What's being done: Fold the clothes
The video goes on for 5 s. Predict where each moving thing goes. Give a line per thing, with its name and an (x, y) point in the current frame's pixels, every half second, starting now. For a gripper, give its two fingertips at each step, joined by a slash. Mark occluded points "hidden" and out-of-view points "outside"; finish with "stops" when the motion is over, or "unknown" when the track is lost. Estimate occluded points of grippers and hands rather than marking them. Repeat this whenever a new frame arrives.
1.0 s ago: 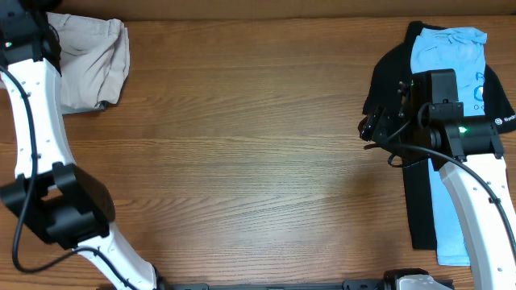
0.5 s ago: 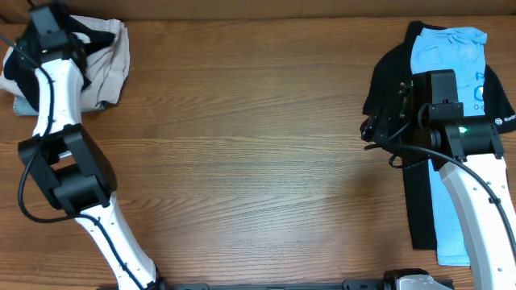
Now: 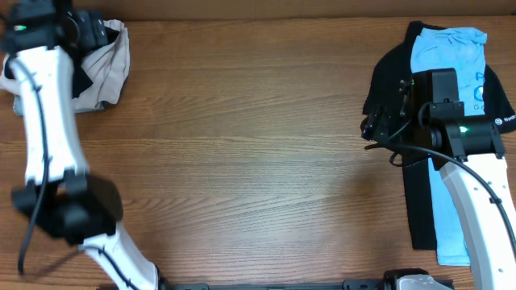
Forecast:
robot's left gripper: (47, 31)/(94, 24) (66, 30)/(118, 26) (72, 31)/(122, 27) (73, 31)/(122, 27) (73, 31)/(123, 27) (73, 31)/(123, 27) (73, 31)/(123, 27) (73, 31)/(123, 27) (88, 52)/(140, 52) (117, 144)/(170, 154) (146, 166)/(190, 176)
robot's right gripper: (363, 126)/(389, 138) (406, 125)/(457, 142) (418, 155)/(470, 170) (411, 122)/(459, 134) (374, 163)/(409, 171) (366, 171)/(399, 177) (368, 162)/(400, 166) stops

